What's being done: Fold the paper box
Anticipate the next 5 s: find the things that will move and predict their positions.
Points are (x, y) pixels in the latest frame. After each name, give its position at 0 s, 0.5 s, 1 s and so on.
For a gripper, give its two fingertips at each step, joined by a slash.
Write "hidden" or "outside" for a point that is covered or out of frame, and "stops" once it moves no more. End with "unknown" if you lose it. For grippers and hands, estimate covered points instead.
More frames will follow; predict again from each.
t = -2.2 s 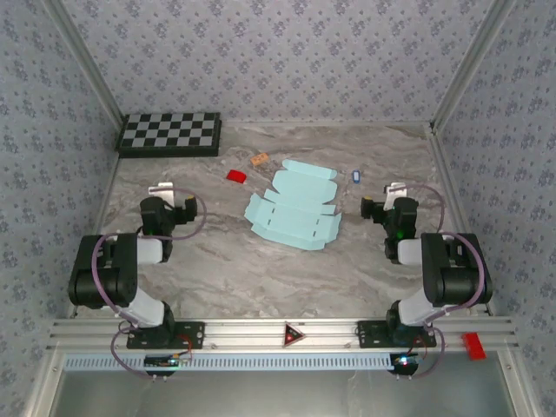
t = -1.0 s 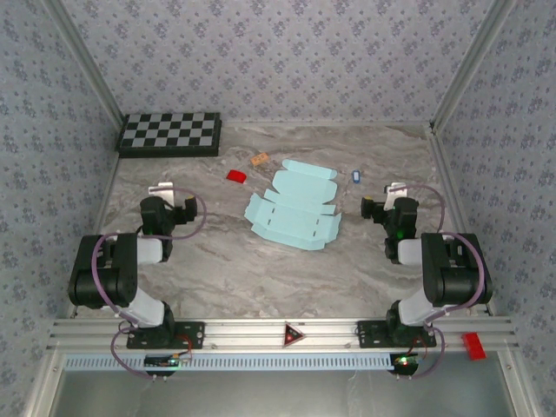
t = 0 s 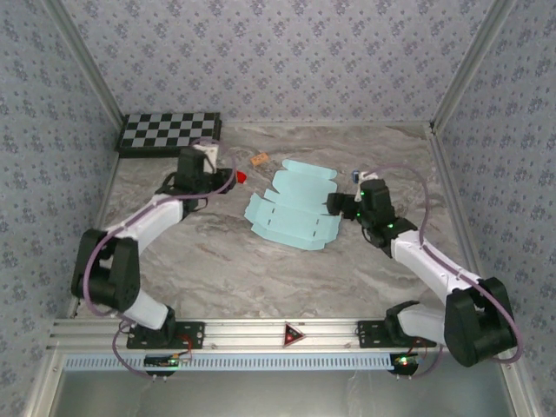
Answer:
light blue paper box: (295, 208) (294, 208) (294, 209) (294, 216) (295, 223) (295, 230) (294, 230) (287, 230) (285, 230) (282, 234) (279, 243)
robot's left gripper: (218, 174)/(231, 174) (273, 180)/(273, 180) (277, 200)/(278, 200) (273, 222)/(273, 222) (281, 240)/(282, 240) (278, 196)/(283, 196) (271, 202)/(271, 202) (253, 223)/(253, 223) (256, 242)/(257, 242) (267, 256)/(268, 256) (271, 246)/(274, 247)
robot's right gripper: (334, 197)/(361, 199) (312, 221)/(316, 221) (311, 232)/(312, 232) (319, 234)/(321, 234) (319, 223)/(320, 223) (323, 234)/(324, 234) (322, 240)/(323, 240) (316, 229)/(316, 229) (306, 212)/(307, 212) (287, 208)/(287, 208) (281, 211)/(281, 211)

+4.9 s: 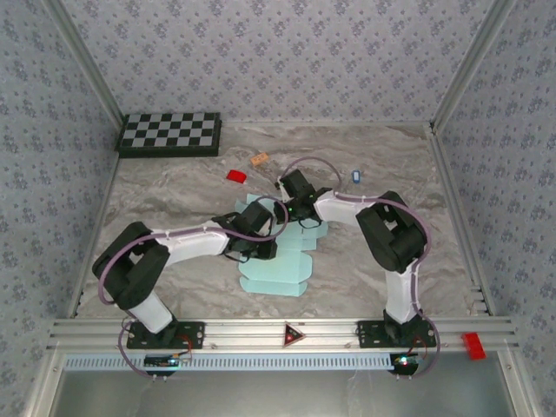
robot's left gripper: (271, 252)/(273, 252) (256, 207)/(265, 207) (244, 199)/(255, 198) (248, 199)/(258, 198) (253, 198)/(262, 197) (263, 197)/(271, 195) (263, 198)/(271, 196) (246, 190)/(257, 189) (232, 224)/(246, 223) (234, 230)/(249, 229) (240, 229)/(252, 229)
robot's right gripper: (278, 214)/(278, 214) (289, 215)/(289, 215) (290, 221)/(290, 221) stops

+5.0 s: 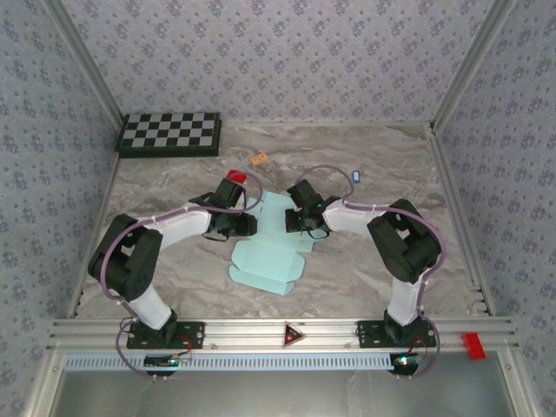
light blue paper box: (274, 240) (274, 240) (274, 240) (274, 239) (275, 237) (275, 237) (275, 236) (276, 235) (276, 235) (276, 235) (279, 223)
robot's left gripper: (240, 229)/(252, 229) (249, 228)/(257, 228) (252, 228)/(260, 229) (265, 227)/(266, 227) (271, 241)/(271, 241) (265, 241)/(265, 241) (266, 238)/(266, 238) (266, 238)/(266, 238) (267, 238)/(267, 238) (267, 238)/(267, 238) (255, 231)/(264, 233)
robot's right gripper: (293, 223)/(293, 223) (292, 223)/(293, 223) (292, 223)/(293, 223) (292, 222)/(293, 222) (294, 218)/(296, 218) (296, 185)/(306, 183) (293, 189)/(304, 184) (293, 196)/(301, 193) (293, 199)/(300, 197) (295, 198)/(298, 196) (299, 191)/(299, 190)

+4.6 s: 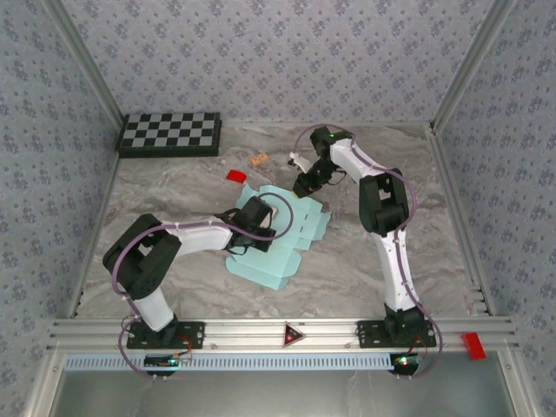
light blue paper box: (276, 235) (280, 220) (284, 211) stops
robot's left gripper: (267, 238)/(267, 238) (249, 228)/(260, 230) (240, 247)/(246, 247) (248, 246)/(250, 245) (256, 243)/(257, 243) (262, 242)/(262, 242) (251, 236)/(261, 234) (206, 211)/(222, 207) (206, 201)/(223, 198) (216, 197)/(232, 194) (226, 191)/(241, 190)
robot's right gripper: (296, 198)/(298, 196) (300, 187)/(300, 187) (301, 179)/(301, 178) (298, 178)/(298, 178) (294, 180)/(294, 180) stops

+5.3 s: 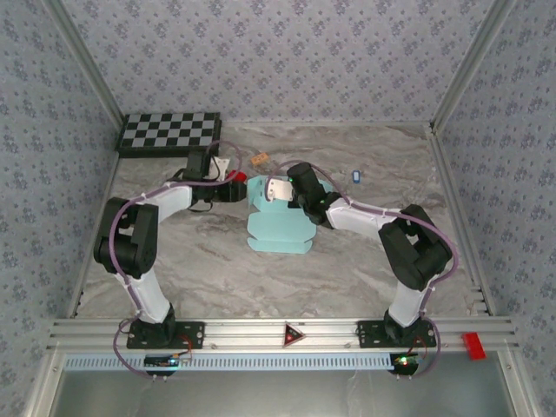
robot's left gripper: (233, 192)/(245, 192) (242, 195)/(253, 197) (248, 198)/(257, 200) (253, 194)/(260, 195) (255, 192)/(261, 193) (254, 188)/(262, 190) (254, 189)/(264, 191) (256, 191)/(263, 192) (256, 189)/(263, 191) stops

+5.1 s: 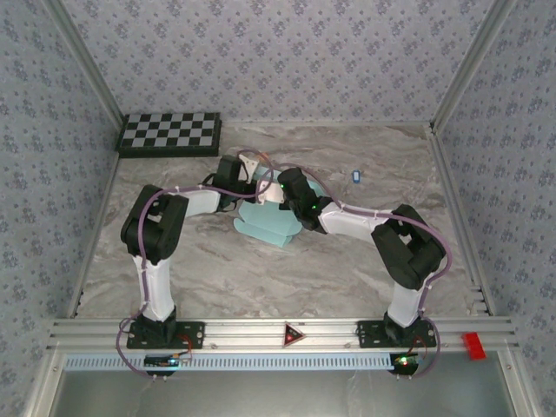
robot's left gripper: (258, 187)/(261, 187) (259, 192)/(261, 192) (252, 198)/(253, 198) (248, 203)/(249, 203) stops
robot's right gripper: (283, 182)/(283, 182) (282, 191)/(286, 175) (288, 182)/(300, 164) (303, 171)/(322, 161) (308, 176)/(312, 175) (307, 183)/(308, 183) (299, 185)/(299, 185) (294, 184)/(294, 184) (294, 183)/(295, 183) (311, 189)/(311, 189) (317, 193)/(317, 193)

